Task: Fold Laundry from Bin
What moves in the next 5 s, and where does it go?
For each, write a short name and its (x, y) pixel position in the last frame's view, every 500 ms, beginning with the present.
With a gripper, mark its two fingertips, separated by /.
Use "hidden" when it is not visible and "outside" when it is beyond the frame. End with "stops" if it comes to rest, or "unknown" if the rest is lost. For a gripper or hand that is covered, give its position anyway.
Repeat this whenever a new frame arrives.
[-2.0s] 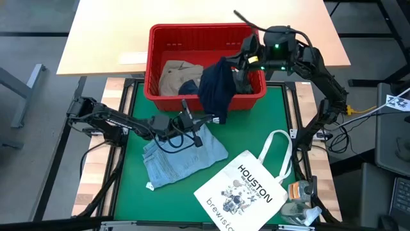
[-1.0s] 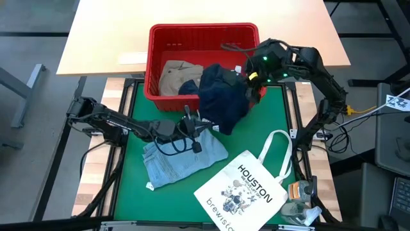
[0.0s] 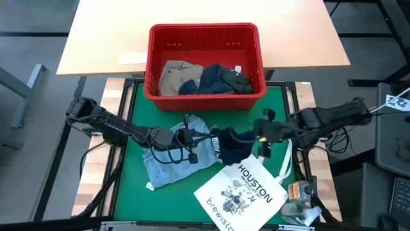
navy boxer briefs: (232, 145) (231, 144) (230, 144) (233, 146) (225, 151) (217, 151) (215, 151) (215, 151) (215, 151) (217, 150) (218, 147)
robot's left gripper: (212, 135)/(212, 135) (212, 135)/(212, 135) (212, 135)/(212, 135) (210, 136)/(210, 136) (197, 152)/(197, 152) (188, 156)/(188, 156) (189, 155)/(189, 156) (189, 155)/(189, 155) (189, 154)/(189, 154) (191, 153)/(191, 153) (184, 143)/(184, 143)
robot's right gripper: (249, 134)/(249, 134) (251, 139)/(251, 139) (248, 140)/(248, 138) (249, 146)/(250, 138) (250, 158)/(251, 150) (243, 169)/(243, 162) (238, 173)/(238, 166) (229, 177)/(229, 169) (227, 171)/(228, 167) (229, 169)/(229, 168) (236, 151)/(236, 150)

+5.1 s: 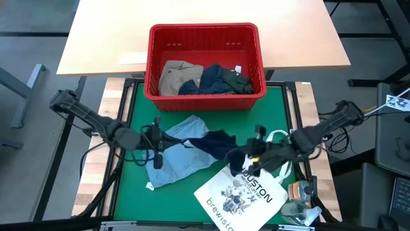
navy boxer briefs: (218, 147) (218, 148) (213, 164) (210, 162) (214, 157) (220, 158) stops
robot's left gripper: (182, 141)/(182, 142) (175, 147)/(175, 147) (169, 157)/(169, 157) (174, 143)/(174, 143) (172, 135)/(172, 136) (179, 135)/(180, 138) (201, 175)/(201, 179) (204, 182)/(205, 187) (206, 176)/(208, 180) stops
robot's right gripper: (238, 147)/(238, 147) (251, 150)/(251, 150) (253, 159)/(253, 159) (251, 141)/(251, 140) (252, 127)/(252, 126) (248, 122)/(248, 122) stops

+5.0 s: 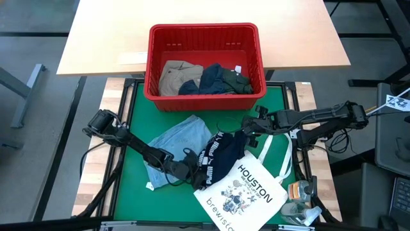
navy boxer briefs: (220, 158) (220, 158) (221, 157) (222, 156) (220, 156) (210, 154) (204, 154) stops
robot's left gripper: (206, 174)/(209, 177) (205, 176)/(208, 179) (210, 174)/(213, 177) (211, 174)/(212, 175) (206, 171)/(206, 171) (184, 159)/(184, 159) (177, 156)/(177, 156) stops
robot's right gripper: (247, 125)/(247, 124) (247, 125)/(247, 124) (246, 125)/(246, 124) (246, 125)/(246, 124) (247, 127)/(247, 127) (238, 124)/(238, 124) (235, 122)/(236, 119) (239, 130)/(242, 124) (224, 159)/(225, 153) (218, 162)/(220, 156) (220, 156)/(222, 150)

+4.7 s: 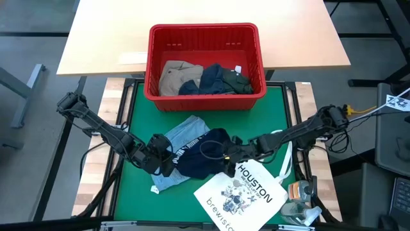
navy boxer briefs: (202, 154) (202, 154) (202, 154) (202, 154) (204, 153) (212, 144) (217, 129) (211, 143) (206, 161) (207, 164) (208, 165)
robot's left gripper: (177, 156)/(177, 156) (177, 156)/(177, 156) (177, 156)/(177, 156) (177, 156)/(177, 156) (178, 154)/(178, 154) (180, 143)/(180, 143) (186, 111)/(186, 111) (184, 158)/(184, 158) (178, 187)/(178, 187) (178, 189)/(179, 194) (190, 174)/(192, 178)
robot's right gripper: (219, 160)/(221, 153) (220, 153)/(222, 147) (224, 147)/(227, 141) (225, 146)/(225, 145) (229, 144)/(229, 144) (247, 122)/(247, 122) (262, 102)/(262, 102) (250, 135)/(250, 135) (239, 174)/(239, 174) (240, 192)/(240, 191) (240, 192)/(240, 192)

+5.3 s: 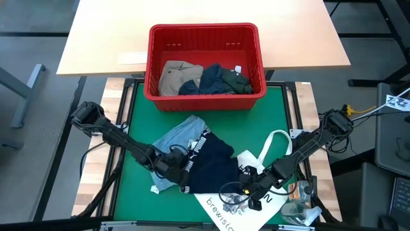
navy boxer briefs: (209, 166) (209, 166) (209, 167) (206, 172) (204, 175) (203, 175) (202, 175) (202, 175) (201, 176) (201, 177) (201, 182)
robot's left gripper: (184, 171)/(187, 174) (185, 173)/(188, 176) (190, 185)/(191, 185) (178, 204)/(178, 204) (175, 207)/(175, 207) (172, 210)/(172, 210) (172, 210)/(172, 210) (171, 211)/(171, 211) (172, 210)/(172, 210) (169, 212)/(169, 212) (167, 213)/(167, 213)
robot's right gripper: (240, 192)/(240, 192) (240, 192)/(240, 192) (240, 193)/(240, 192) (244, 197)/(244, 196) (246, 201)/(246, 197) (239, 205)/(238, 199) (232, 203)/(232, 197) (230, 201)/(232, 196) (226, 204)/(228, 200) (226, 203)/(227, 201) (234, 220)/(234, 220)

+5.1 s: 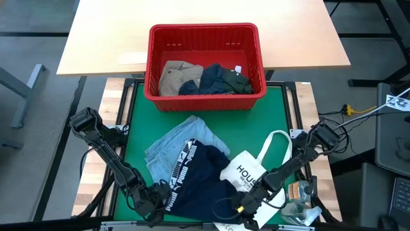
robot's left gripper: (167, 213)/(167, 214) (166, 214)/(166, 215) (165, 212)/(165, 217) (173, 205)/(173, 210) (194, 172)/(195, 177) (192, 145)/(194, 150) stops
robot's right gripper: (236, 221)/(236, 221) (239, 224)/(239, 224) (239, 226)/(238, 220) (239, 225)/(237, 220) (216, 184)/(215, 178) (217, 162)/(216, 156) (217, 159)/(217, 153) (218, 157)/(217, 151) (216, 154)/(216, 148) stops

